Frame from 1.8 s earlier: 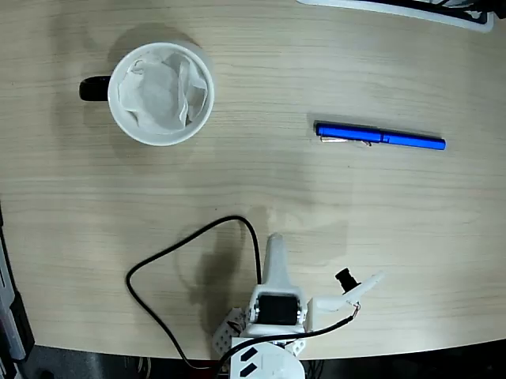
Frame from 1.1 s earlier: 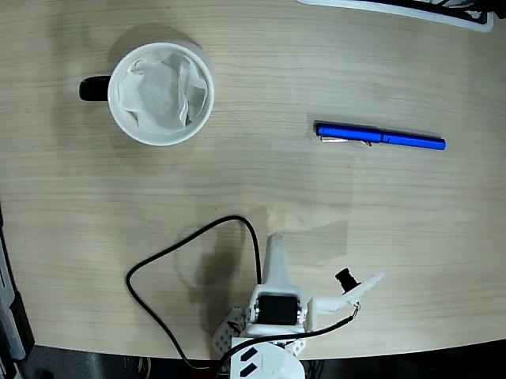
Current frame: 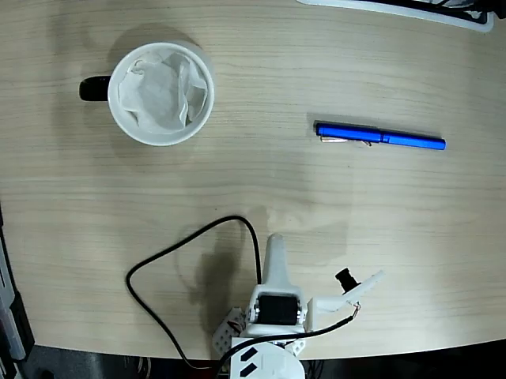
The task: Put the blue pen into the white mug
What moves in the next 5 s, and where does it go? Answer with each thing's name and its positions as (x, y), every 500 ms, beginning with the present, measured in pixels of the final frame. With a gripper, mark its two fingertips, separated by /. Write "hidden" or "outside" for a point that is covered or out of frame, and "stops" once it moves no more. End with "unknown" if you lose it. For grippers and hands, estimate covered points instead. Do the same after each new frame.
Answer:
gripper: (276, 237)/(276, 237) (276, 236)/(276, 236) (296, 239)/(296, 239) (336, 219)/(336, 219) (355, 188)/(358, 181) (365, 172)/(373, 142) (358, 166)/(363, 133) (353, 154)/(357, 122) (353, 148)/(356, 120) (354, 147)/(355, 138) (357, 143)/(358, 134)

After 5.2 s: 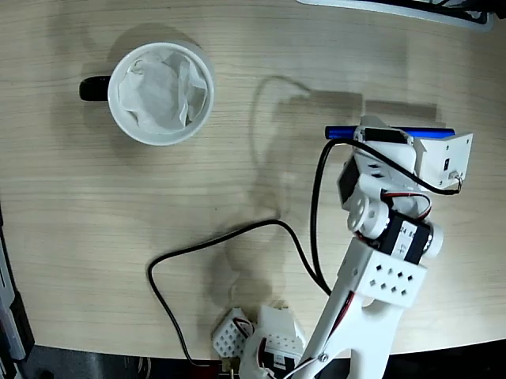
blue pen: (390, 133) (390, 114) (334, 114) (214, 148) (124, 166) (115, 156) (129, 136) (136, 84) (140, 69) stops
gripper: (364, 136)/(366, 127) (371, 115)/(372, 106) (311, 101)/(312, 94) (178, 151)/(183, 146) (74, 184)/(78, 182) (72, 190)/(78, 186) (107, 144)/(116, 139) (104, 134)/(142, 113) (159, 181)/(159, 181) (271, 197)/(271, 197) (282, 232)/(282, 232)

